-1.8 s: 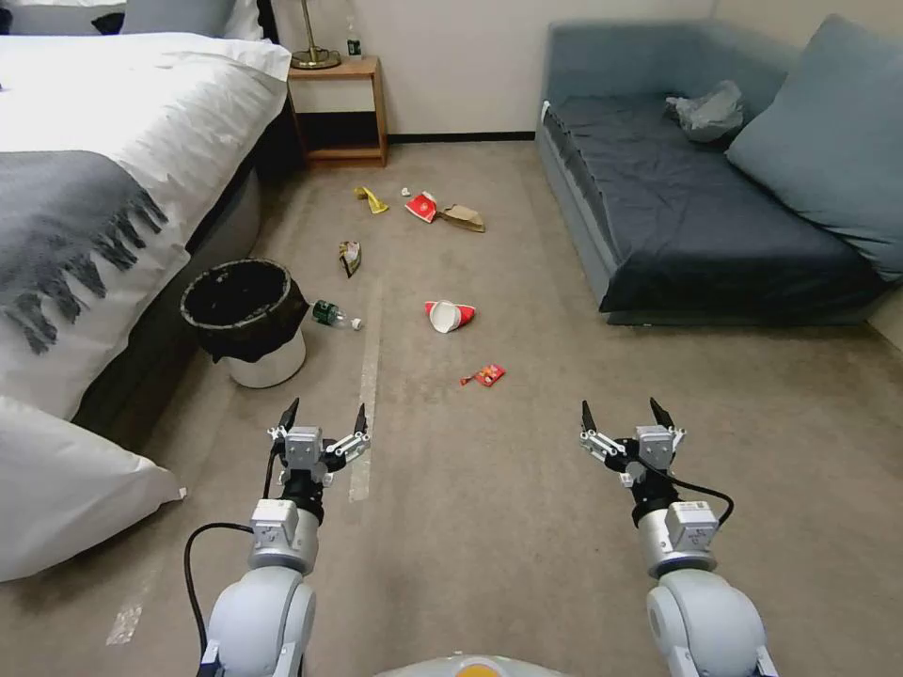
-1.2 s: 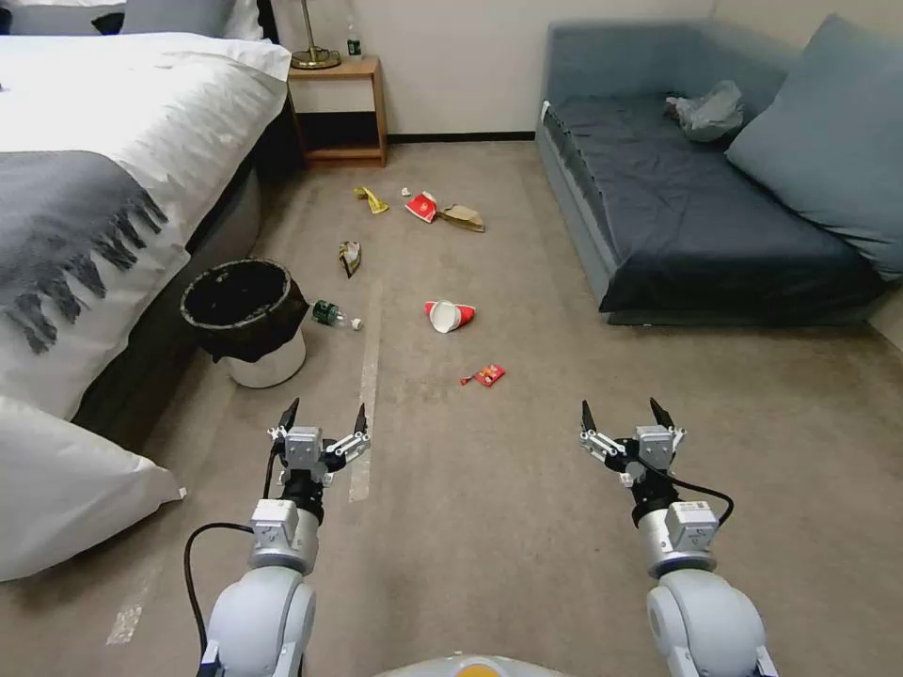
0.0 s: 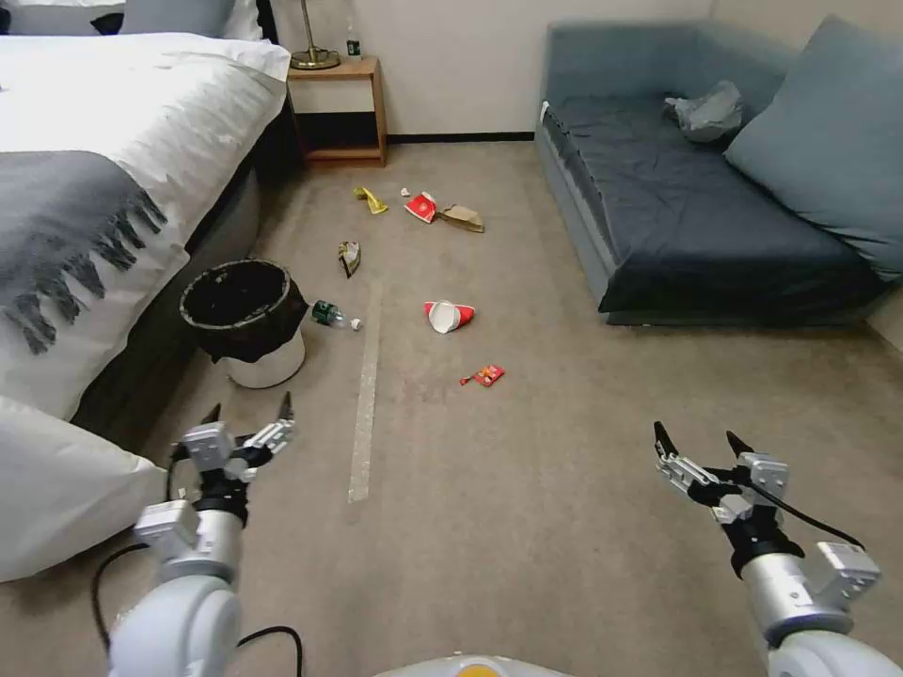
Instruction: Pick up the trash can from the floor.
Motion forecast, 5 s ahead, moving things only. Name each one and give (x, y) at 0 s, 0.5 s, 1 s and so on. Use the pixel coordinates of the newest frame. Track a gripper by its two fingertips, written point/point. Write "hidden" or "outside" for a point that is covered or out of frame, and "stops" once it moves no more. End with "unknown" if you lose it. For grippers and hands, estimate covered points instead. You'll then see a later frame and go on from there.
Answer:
white trash can with black liner: (247, 322) (247, 322) (269, 315) (291, 308) (317, 302) (325, 300) (326, 300) (326, 301) (325, 307) (321, 319) (317, 335)
robot's left gripper: (217, 405)/(285, 391) (181, 403)/(248, 380) (184, 402)/(249, 379) (186, 401)/(251, 379) (187, 399)/(252, 377) (187, 398)/(252, 376) (189, 397)/(254, 375) (193, 398)/(257, 377) stops
robot's right gripper: (730, 427)/(659, 417) (722, 427)/(654, 414) (720, 425)/(654, 413) (719, 425)/(653, 412) (718, 423)/(652, 411) (717, 423)/(651, 411) (719, 422)/(652, 411) (716, 422)/(649, 414) (714, 422)/(647, 415) stops

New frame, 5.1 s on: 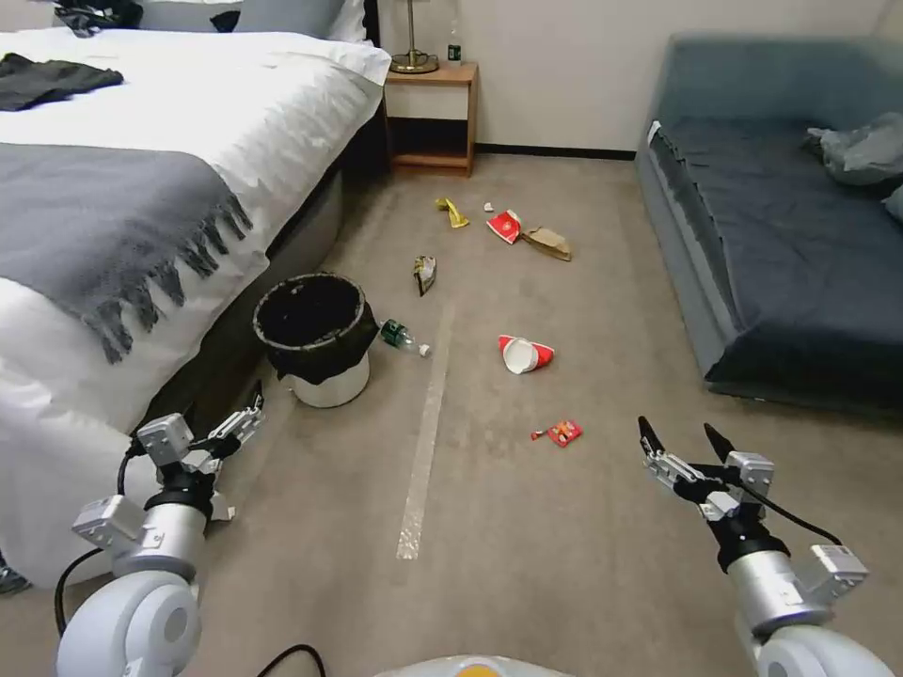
white trash can with black liner: (316, 338) (308, 359) (301, 379) (291, 402) (281, 427) (277, 439) stops
robot's left gripper: (196, 400)/(259, 379) (196, 399)/(258, 378) (196, 402)/(258, 380) (196, 399)/(259, 378) (196, 400)/(259, 379) (188, 402)/(251, 380) (134, 413)/(199, 383) (154, 433)/(215, 403) (169, 457)/(220, 427) (194, 454)/(216, 441) (207, 453)/(208, 452)

